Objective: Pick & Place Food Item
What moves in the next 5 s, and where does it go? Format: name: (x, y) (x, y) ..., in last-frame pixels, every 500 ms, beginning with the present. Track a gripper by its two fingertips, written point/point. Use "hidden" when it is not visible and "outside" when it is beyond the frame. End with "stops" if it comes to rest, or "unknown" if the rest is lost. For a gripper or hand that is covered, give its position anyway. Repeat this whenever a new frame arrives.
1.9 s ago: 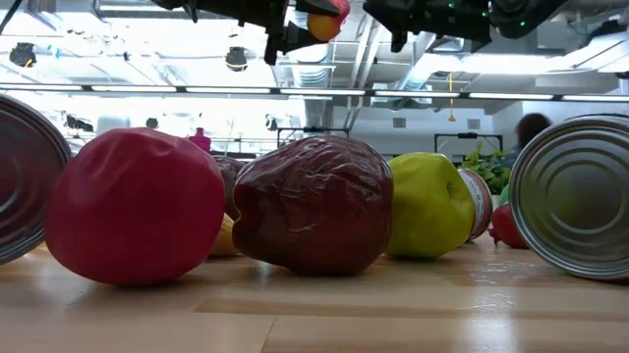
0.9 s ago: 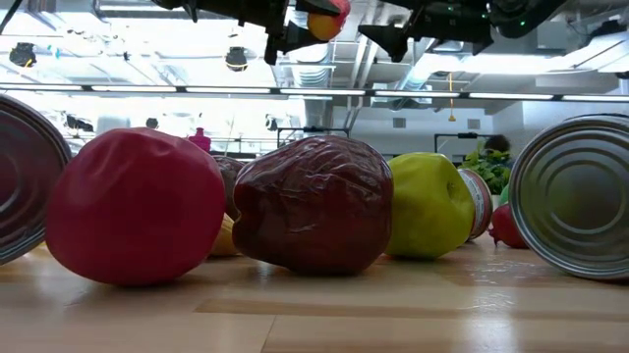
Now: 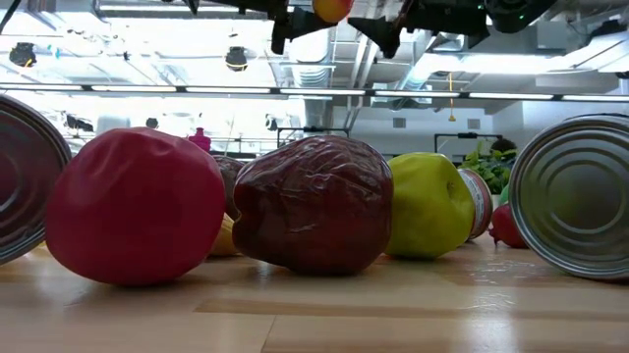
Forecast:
red and yellow mango: (334, 0) (335, 0) (336, 0) (339, 0) (344, 3) (357, 47) (381, 118) hidden hidden hidden hidden
robot's left gripper: (338, 20)/outside (340, 14)/outside (340, 16)/outside (338, 25)/outside (330, 29)/outside (314, 49)/(333, 21) (308, 55)/(327, 29) stops
robot's right gripper: outside/(346, 19) outside outside outside outside/(344, 7) (359, 40)/(356, 62) (376, 116)/(385, 130) (384, 148)/(396, 157) (378, 171)/(392, 180) (376, 170)/(392, 179) (373, 166)/(389, 177)

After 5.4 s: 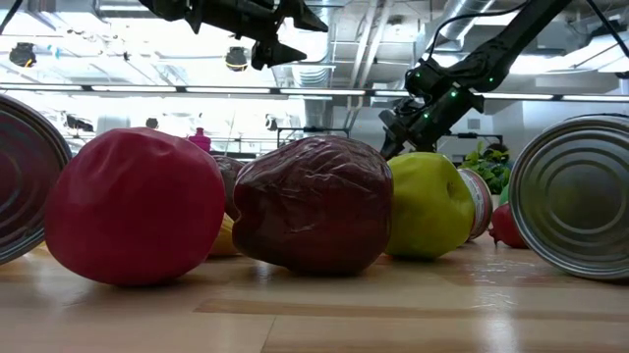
red and yellow mango: hidden (385, 176) (385, 175) (383, 170) (376, 143) stops
robot's left gripper: (308, 55)/(327, 30) (308, 55)/(327, 30) (307, 59)/(327, 34) (310, 65)/(329, 38) (339, 103)/(359, 74) (340, 113)/(364, 93) (347, 126)/(374, 111) (346, 142)/(374, 130) stops
robot's right gripper: (373, 166)/(389, 177) (369, 163)/(385, 177) (370, 165)/(386, 179) (369, 152)/(383, 170) (369, 132)/(376, 145) (365, 134)/(369, 144) (366, 141)/(371, 146) stops

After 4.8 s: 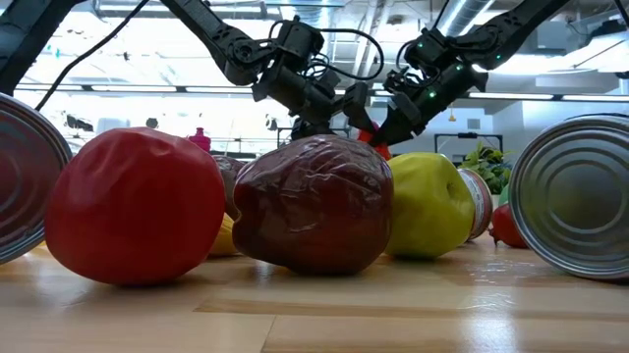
robot's left gripper: (343, 143)/(371, 132) (343, 142)/(371, 131) (343, 131)/(371, 118) (334, 77)/(360, 56) (345, 35)/(370, 3) (348, 31)/outside (303, 74)/(347, 33) (255, 105)/(300, 70) (196, 148)/(249, 125) (208, 147)/(260, 121) (220, 171)/(274, 149)
robot's right gripper: (368, 144)/(373, 147) (366, 143)/(375, 148) (382, 123)/(389, 131) (403, 77)/(412, 97) (400, 64)/(410, 93) (402, 58)/(407, 89) (406, 57)/(412, 93) (406, 61)/(412, 93) (407, 70)/(413, 95) stops

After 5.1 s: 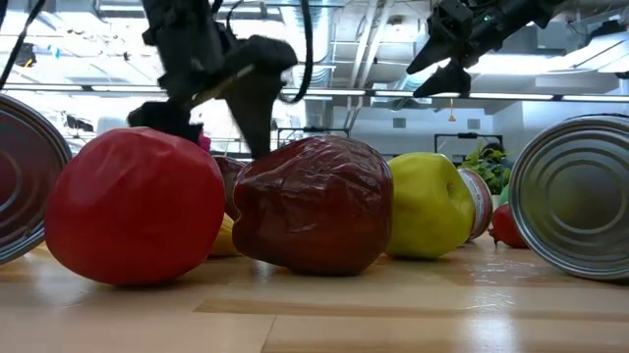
dark red apple: (220, 193) (221, 193) (224, 193) (228, 193) (228, 193) (231, 193) (235, 190) (259, 160) (311, 93) (333, 79) (335, 100)
robot's left gripper: (207, 190)/(261, 173) (195, 225)/(253, 212) (198, 224)/(247, 213) (206, 223)/(257, 209) (206, 223)/(258, 209) (213, 220)/(262, 208) (213, 220)/(263, 208) (239, 188)/(289, 166) (310, 105)/(344, 78) (324, 97)/(350, 77) (335, 117)/(359, 98)
robot's right gripper: (406, 73)/(413, 95) (407, 73)/(413, 96) (407, 73)/(413, 96) (407, 73)/(413, 96) (406, 72)/(412, 95) (406, 72)/(412, 95) (405, 70)/(410, 92) (405, 71)/(410, 92) (403, 68)/(408, 89) (402, 77)/(412, 92) (396, 90)/(410, 105)

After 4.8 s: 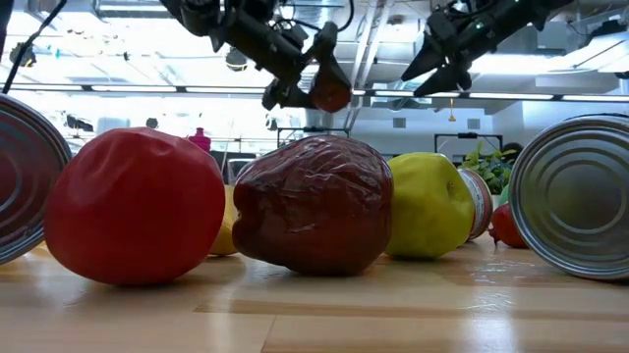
dark red apple: (329, 91) (344, 114) (352, 137) (350, 149) (350, 149) (349, 150) (349, 150) (352, 146) (355, 143) hidden hidden
robot's left gripper: (324, 107)/(348, 87) (345, 122)/(368, 109) (345, 153)/(368, 141) (345, 152)/(368, 139) (343, 152)/(367, 140) (341, 152)/(365, 140) (343, 152)/(367, 139) (343, 152)/(367, 139) (346, 152)/(373, 137) (346, 148)/(374, 130) (338, 110)/(365, 87)
robot's right gripper: (401, 80)/(413, 95) (392, 107)/(406, 120) (394, 108)/(408, 119) (390, 108)/(404, 117) (391, 110)/(405, 119) (383, 117)/(398, 125) (373, 99)/(388, 110) (373, 98)/(389, 110) (374, 103)/(390, 114) (374, 103)/(389, 115) (382, 90)/(395, 103)

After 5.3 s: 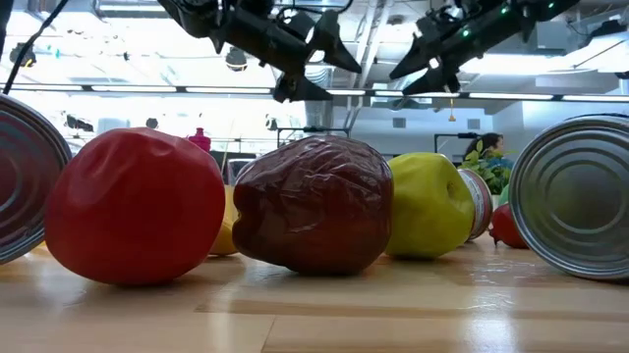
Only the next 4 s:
robot's left gripper: (334, 96)/(360, 71) (343, 87)/(369, 57) (357, 61)/(381, 21) (364, 52)/(388, 1) (370, 40)/outside (368, 48)/outside (362, 27)/outside (355, 22)/outside (352, 30)/outside
robot's right gripper: (389, 77)/(401, 93) (416, 79)/(427, 103) (432, 82)/(439, 105) (454, 83)/(451, 106) (447, 88)/(453, 110) (436, 140)/(456, 154) (433, 171)/(460, 180) (416, 164)/(444, 179) (424, 206)/(453, 210)

